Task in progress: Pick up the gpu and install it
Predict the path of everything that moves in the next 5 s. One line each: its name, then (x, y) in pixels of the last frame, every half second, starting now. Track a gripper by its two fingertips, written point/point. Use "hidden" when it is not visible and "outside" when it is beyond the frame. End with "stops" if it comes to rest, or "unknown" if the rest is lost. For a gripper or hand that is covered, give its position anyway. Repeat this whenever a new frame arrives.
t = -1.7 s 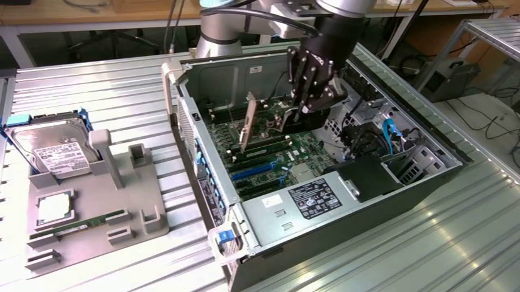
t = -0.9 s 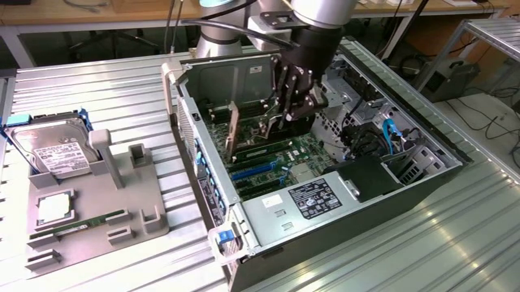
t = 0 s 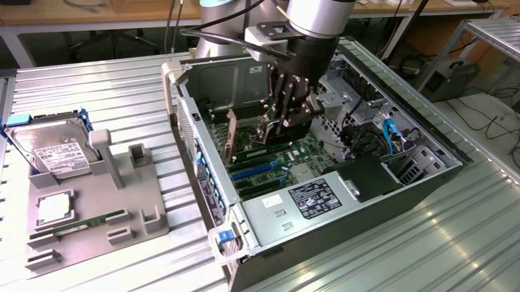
graphics card with metal bracket: (270, 134) (270, 134) (269, 135) (267, 137) (264, 140) (262, 144) (260, 148) (258, 152) (257, 156) stops
gripper: (278, 125)/(282, 132) (278, 125)/(282, 132) (278, 125)/(282, 132) (276, 126)/(280, 133) (272, 129)/(276, 135) (269, 134)/(273, 140) (267, 139)/(271, 145) (266, 142)/(269, 149) (263, 147)/(267, 154) stops

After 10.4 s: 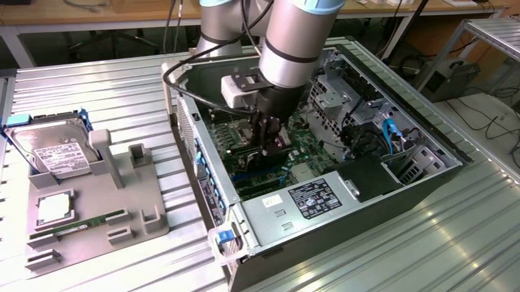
gripper: (255, 148)/(261, 160) (256, 139)/(263, 151) (254, 139)/(260, 150) (255, 147)/(255, 147) (254, 149)/(254, 149) stops

